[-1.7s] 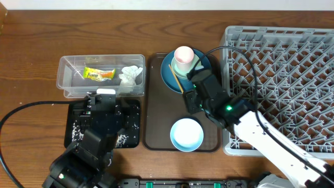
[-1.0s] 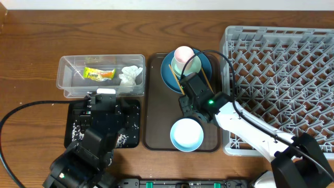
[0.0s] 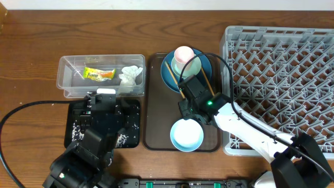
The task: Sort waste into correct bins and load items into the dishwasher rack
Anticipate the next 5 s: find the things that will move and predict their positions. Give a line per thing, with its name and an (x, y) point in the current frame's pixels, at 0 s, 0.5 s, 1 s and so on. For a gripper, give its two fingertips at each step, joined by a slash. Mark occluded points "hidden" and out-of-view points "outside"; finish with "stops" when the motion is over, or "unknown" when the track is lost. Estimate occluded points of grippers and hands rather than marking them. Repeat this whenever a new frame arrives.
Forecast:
wooden chopstick: (179, 88) (178, 78) (213, 73) (233, 76) (233, 83) (231, 87) stops
robot's right gripper: (187, 105)/(187, 105) (186, 100)/(186, 100) (220, 94)/(220, 94) (238, 97)/(238, 97) (235, 100)/(235, 100) (233, 102)/(236, 102) (225, 98)/(229, 98) (215, 97)/(223, 96) (212, 101)/(220, 100) (215, 101)/(216, 101) (215, 102)/(215, 102)

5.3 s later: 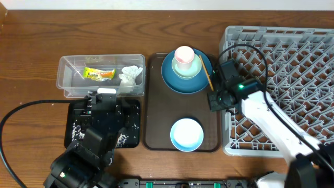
wooden chopstick: (210, 83) (224, 77) (240, 76) (238, 79) (237, 81) (236, 84) (235, 87) (230, 88) stops
robot's right gripper: (216, 101)/(216, 101) (226, 97)/(226, 97) (240, 98)/(240, 98) (240, 99)/(240, 99) (239, 101)/(239, 101) (238, 103)/(238, 103) (235, 103)/(240, 103) (227, 105)/(234, 105) (221, 103)/(228, 104) (221, 103)/(226, 104) (225, 104)/(225, 104)

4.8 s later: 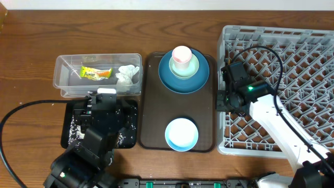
robot's right gripper: (223, 104)/(224, 104) (227, 104)/(227, 104) (229, 103)/(229, 103) (227, 102)/(233, 102) (215, 87)/(223, 87) (199, 107)/(199, 107) (205, 139)/(205, 139) (200, 156)/(200, 156) (204, 158)/(204, 158) (210, 157)/(210, 157) (203, 158)/(203, 158)

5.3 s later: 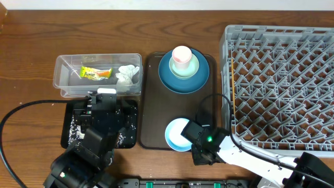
light blue bowl: (182, 135) (182, 134) (182, 133) (183, 133) (183, 133) (183, 133) (183, 133) (182, 133) (182, 133) (184, 131) (188, 127)
robot's right gripper: (204, 157)/(204, 157) (211, 154)/(211, 154) (212, 144)/(212, 144) (207, 116)/(207, 116) (190, 103)/(190, 103) (182, 108)/(185, 108) (163, 138)/(171, 134) (164, 144)/(169, 141) (166, 145)/(171, 142) (172, 142)/(178, 139) (176, 137)/(182, 134)

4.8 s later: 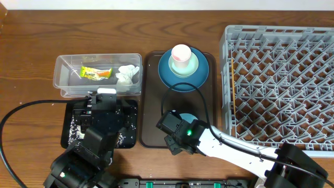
light blue bowl: (185, 130) (192, 124) (192, 124) (192, 125) (193, 125) (194, 126) (198, 120) (201, 114) stops
robot's right gripper: (174, 141)/(180, 138) (178, 134)/(185, 130) (179, 136)/(184, 133) (179, 136)/(182, 134) (181, 135)/(181, 135) (180, 135)/(180, 135) (179, 129)/(179, 129) (187, 119)/(189, 118) (185, 121)/(189, 119) (186, 125)/(190, 123) (188, 123)/(188, 123)

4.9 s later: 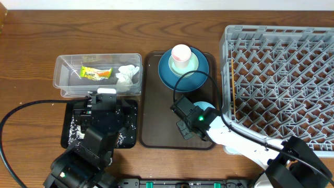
light blue bowl: (202, 116) (194, 100) (205, 56) (251, 27) (245, 35) (247, 41) (256, 44) (256, 53) (257, 55) (257, 56) hidden
robot's right gripper: (188, 124)/(188, 124) (174, 110)/(174, 110) (199, 50)/(199, 50) (253, 27)/(253, 27) (245, 38)/(245, 38) (250, 40)/(250, 40) (259, 44)/(259, 44) (272, 52)/(270, 59) (282, 57)/(286, 65) (246, 51)/(261, 52) (213, 56)/(240, 52)

